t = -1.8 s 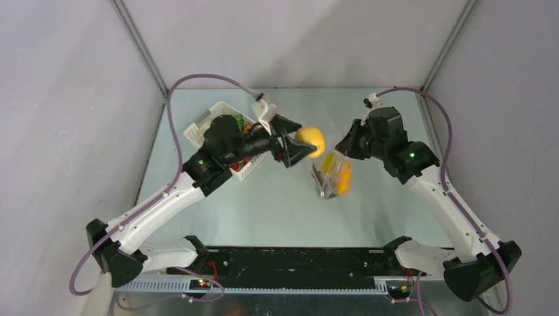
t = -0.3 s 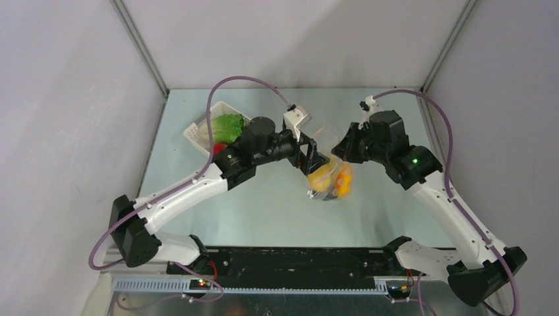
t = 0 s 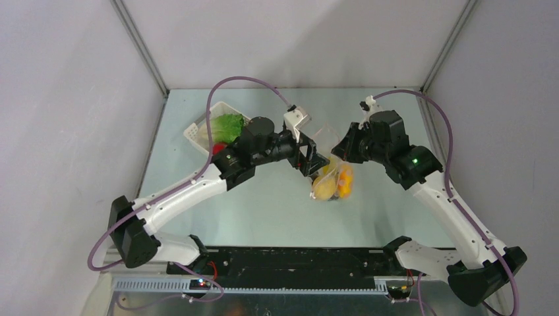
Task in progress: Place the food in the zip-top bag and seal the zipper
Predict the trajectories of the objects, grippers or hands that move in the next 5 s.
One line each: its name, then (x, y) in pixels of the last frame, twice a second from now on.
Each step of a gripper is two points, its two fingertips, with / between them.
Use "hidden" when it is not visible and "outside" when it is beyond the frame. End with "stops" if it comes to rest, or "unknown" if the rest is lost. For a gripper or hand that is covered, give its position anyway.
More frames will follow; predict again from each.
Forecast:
green lettuce: (223, 129) hidden hidden (223, 129) (223, 129) (223, 130) (223, 131) (222, 130) (220, 125) (222, 115) (241, 110)
robot's left gripper: (313, 142)/(329, 161) (273, 129)/(298, 139) (217, 133)/(239, 122) (210, 144)/(219, 123) (208, 134)/(212, 112) (209, 138)/(214, 117) (212, 132)/(214, 127) (211, 130)/(211, 128) (206, 123)/(206, 121) (201, 113)/(202, 111) (222, 99)/(223, 98)
robot's right gripper: (333, 151)/(333, 151) (334, 151)/(334, 151) (335, 153)/(335, 153) (336, 155)/(336, 155) stops

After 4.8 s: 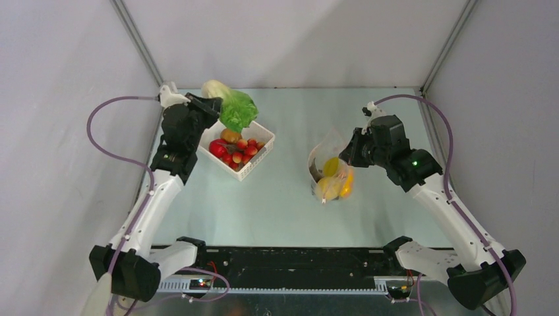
clear zip-top bag: (330, 168) (329, 167) (328, 167) (330, 167) (331, 168) (333, 170) (337, 171) (339, 172) stops
yellow potato: (328, 188) (327, 187) (326, 186) (325, 186) (327, 186) (330, 186) (335, 188) (338, 187) stops
green lettuce: (231, 106) (263, 120) (291, 134) (309, 147) (310, 153) (312, 159) (316, 169) (318, 169) (317, 174) (321, 171) (323, 169)
orange toy food: (345, 184) (344, 183) (344, 182) (344, 181) (346, 180) (348, 179) (350, 178) (353, 177) (355, 178) (355, 179) hidden
gray toy fish: (321, 181) (319, 180) (319, 181) (322, 186) (327, 187) (332, 189) (339, 189) (342, 189) (349, 190) stops
robot's left gripper: (218, 100)/(219, 99) (246, 106)/(248, 106) (283, 123)/(284, 125) (300, 134)/(302, 134) (304, 140)/(305, 140) (310, 146)/(312, 147) (317, 157)/(319, 158) (320, 157)/(321, 158) (316, 162)/(318, 163) (323, 159)/(325, 159) (324, 156)/(325, 157)
robot's right gripper: (341, 155)/(341, 155) (337, 154)/(337, 154) (332, 153)/(332, 153) (331, 151)/(331, 151) (330, 150)/(330, 150) (330, 151)/(330, 151) (336, 148)/(336, 148) (337, 148)/(337, 148) (332, 154)/(332, 154) (333, 165)/(338, 165) (336, 174)/(339, 174)

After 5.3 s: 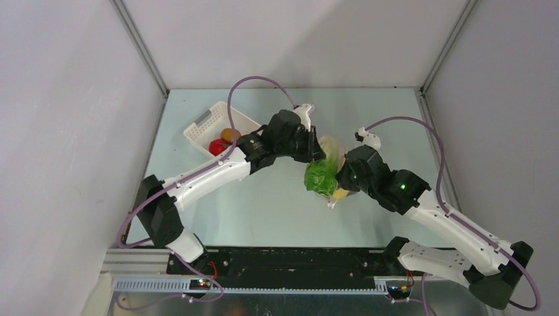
yellow potato: (340, 189) (337, 188) (335, 188) (335, 190) (338, 194) (341, 194) (344, 191) (348, 187) (351, 185) stops
green lettuce: (323, 168) (319, 164) (314, 161) (311, 163) (314, 167) (318, 170) (302, 175) (282, 182) (276, 188) (278, 188) (275, 192)
robot's left gripper: (322, 156)/(325, 156) (317, 149)/(319, 149) (312, 148)/(314, 147) (309, 150)/(311, 149) (311, 157)/(313, 156) (311, 158)/(325, 155) (283, 149)/(307, 148) (297, 177)/(316, 178) (280, 182)/(302, 188) (289, 181)/(289, 181) (283, 183)/(283, 183)
robot's right gripper: (338, 176)/(338, 176) (325, 167)/(325, 167) (317, 169)/(317, 169) (312, 175)/(312, 175) (316, 171)/(316, 171) (323, 167)/(323, 167) (331, 163)/(331, 163) (331, 163)/(331, 163) (331, 165)/(331, 165) (333, 168)/(333, 168) (343, 163)/(343, 163)

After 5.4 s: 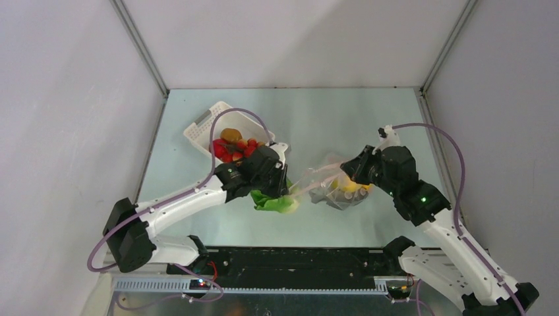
clear zip-top bag: (336, 182) (334, 181) (334, 176) (337, 172) (342, 169) (334, 166) (322, 160) (318, 162) (316, 163) (315, 167) (316, 173)
yellow potato: (350, 183) (351, 182) (350, 180) (351, 178) (351, 175) (341, 171) (328, 164) (326, 167) (324, 169) (320, 171) (321, 175)
green lettuce: (275, 198) (279, 190) (285, 172) (286, 167) (286, 167) (279, 158) (269, 147) (275, 141) (280, 142) (284, 149) (290, 159)
orange toy food: (363, 184) (363, 185) (360, 185) (359, 184) (360, 182) (352, 178) (341, 171) (337, 175) (335, 176) (331, 177) (331, 180)
yellow toy fruit: (339, 184) (339, 178) hidden (337, 167) (338, 168) (328, 167) (315, 161) (314, 161) (313, 162) (309, 165) hidden
gray toy fish: (338, 197) (342, 197) (344, 193) (340, 188) (340, 187) (330, 183) (318, 177) (314, 177) (313, 177) (312, 182) (315, 189)
robot's left gripper: (284, 190)/(287, 191) (288, 192)/(288, 192) (298, 166)/(298, 166) (297, 163)/(297, 163) (291, 164)/(291, 164) (278, 152)/(278, 152) (270, 146)/(270, 146) (279, 138)/(279, 138) (284, 139)/(284, 139) (292, 145)/(292, 145) (301, 150)/(301, 150)
robot's right gripper: (343, 165)/(343, 165) (317, 177)/(337, 172) (326, 167)/(330, 166) (363, 157)/(363, 157) (374, 157)/(374, 157) (347, 157)/(347, 157) (336, 141)/(336, 141) (325, 142)/(325, 142) (320, 141)/(320, 141) (311, 142)/(311, 142) (306, 147)/(306, 147)

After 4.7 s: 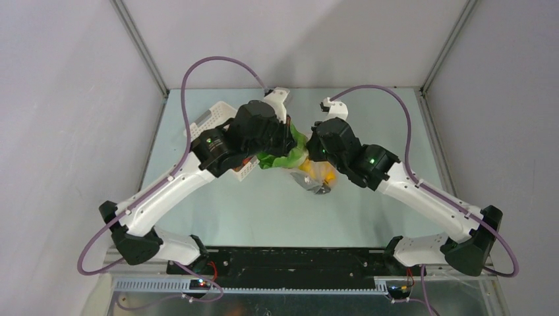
clear zip-top bag: (314, 169) (318, 175) (318, 176) (316, 176) (318, 181) (325, 175) hidden hidden (333, 176) stops
green lettuce: (286, 152) (294, 164) (298, 170) (300, 171) (306, 176) (309, 177) hidden hidden (328, 174) (330, 175) (331, 177)
orange toy food: (329, 177) (333, 182) (333, 180) (330, 179) (329, 186) (328, 185) hidden hidden (353, 182) stops
gray toy fish: (312, 183) (318, 192) (322, 193) (323, 191) (323, 201) (324, 202) hidden hidden (344, 194) stops
robot's left gripper: (296, 143)/(296, 143) (300, 161)/(300, 161) (302, 181)/(302, 181) (302, 188)/(302, 188) (301, 197)/(301, 197) (313, 193)/(313, 193) (333, 175)/(334, 183) (317, 145)/(326, 175) (270, 114)/(298, 133) (277, 159)/(300, 169) (296, 173)/(313, 179)
robot's right gripper: (307, 144)/(307, 144) (306, 152)/(306, 152) (305, 154)/(305, 154) (305, 159)/(305, 159) (303, 162)/(303, 162) (305, 160)/(305, 160) (323, 143)/(323, 143) (330, 147)/(330, 147) (338, 151)/(338, 151) stops

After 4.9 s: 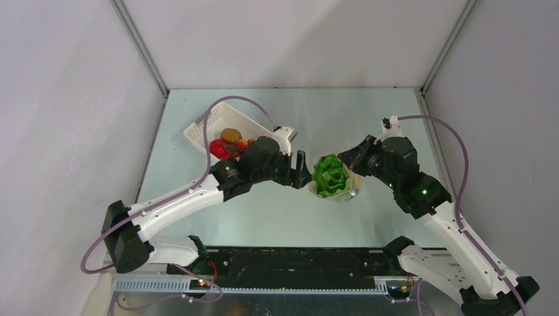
clear zip-top bag: (336, 175) (337, 176) (336, 173) (328, 169) (326, 163) (331, 157) (336, 157) (345, 157) (351, 163) (350, 168) (347, 166)
green lettuce: (331, 176) (332, 177) (330, 174) (326, 169) (327, 165) (332, 163) (338, 159) (347, 157) (348, 164) (343, 170) (339, 168)
orange toy food: (356, 181) (356, 181) (356, 180) hidden hidden hidden (349, 182) (360, 181) (374, 180) stops
yellow toy fruit: hidden hidden hidden (312, 161) (314, 159) (318, 154) (324, 152) hidden hidden hidden hidden
gray toy fish: (348, 193) (348, 193) (347, 192) (333, 195) (325, 193) (330, 185) (336, 186) (348, 188) (364, 191) stops
robot's left gripper: (293, 170)/(312, 177) (304, 176)/(317, 180) (319, 174)/(319, 174) (299, 147)/(299, 147) (308, 132)/(308, 132) (313, 138)/(313, 138) (315, 136)/(315, 136) (324, 125)/(324, 125) (309, 123)/(332, 130) (251, 121)/(276, 118) (233, 148)/(255, 139)
robot's right gripper: (340, 155)/(340, 155) (339, 155)/(339, 155) (338, 155)/(338, 155) (342, 158)/(342, 158) (347, 146)/(347, 146) (351, 149)/(358, 150) (361, 147)/(361, 147) (373, 136)/(373, 136) (365, 143)/(365, 143) (350, 141)/(350, 141) (347, 140)/(347, 140)

